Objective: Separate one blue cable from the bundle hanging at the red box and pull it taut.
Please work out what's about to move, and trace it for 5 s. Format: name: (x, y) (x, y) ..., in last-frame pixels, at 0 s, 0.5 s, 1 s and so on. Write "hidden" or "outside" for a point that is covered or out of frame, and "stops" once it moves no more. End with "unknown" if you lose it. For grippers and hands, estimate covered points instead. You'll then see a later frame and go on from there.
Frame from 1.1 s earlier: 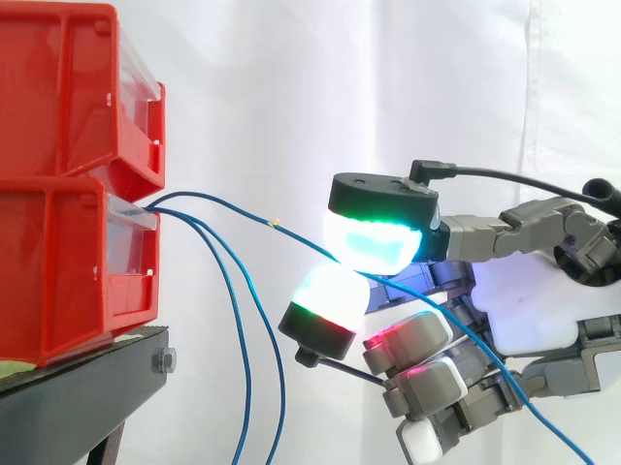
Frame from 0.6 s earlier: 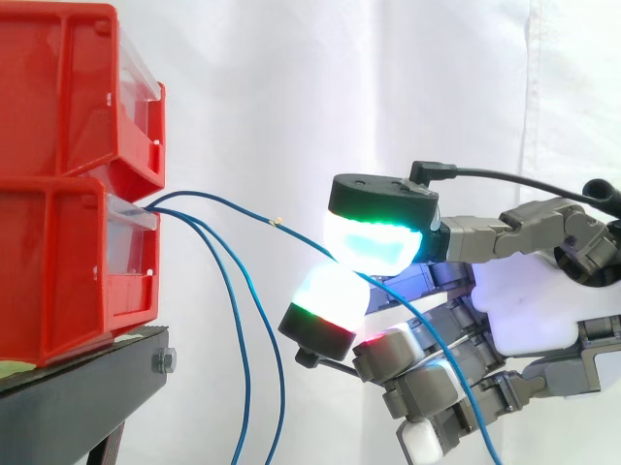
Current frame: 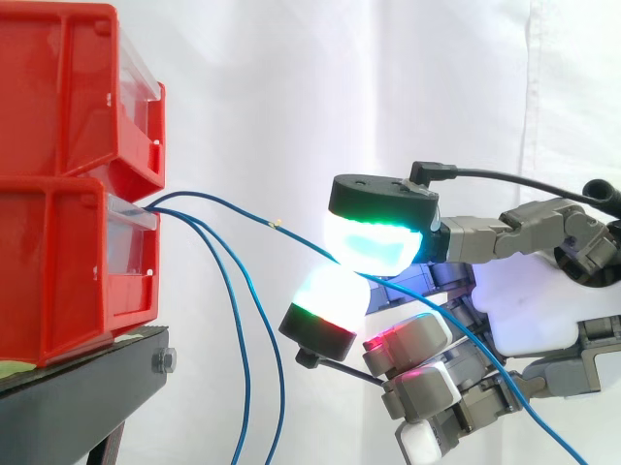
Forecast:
blue cable with yellow tag: (390, 284) (360, 273) (364, 275) (359, 273) (386, 285) (387, 283) stops

